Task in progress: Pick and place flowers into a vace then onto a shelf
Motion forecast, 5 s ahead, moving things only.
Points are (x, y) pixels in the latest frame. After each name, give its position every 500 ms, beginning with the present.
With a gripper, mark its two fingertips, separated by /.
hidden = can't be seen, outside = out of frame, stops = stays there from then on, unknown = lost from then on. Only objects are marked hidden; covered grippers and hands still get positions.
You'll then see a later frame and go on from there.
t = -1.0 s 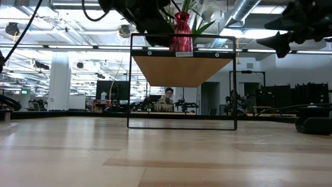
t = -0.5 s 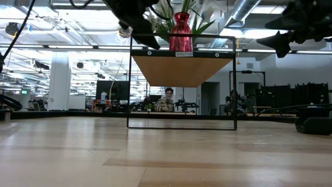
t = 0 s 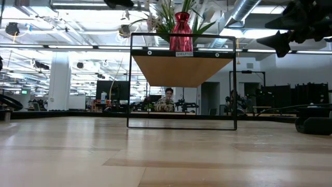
robot's left gripper: (132, 7)/outside (110, 1)/outside (96, 30)/(80, 12) (89, 41)/(70, 25) (88, 52)/(71, 37) stops
robot's right gripper: (263, 28)/(256, 42) (263, 26)/(255, 39) (266, 33)/(259, 47) (264, 41)/(254, 54) (295, 28)/(271, 46) (300, 26)/(275, 45) stops

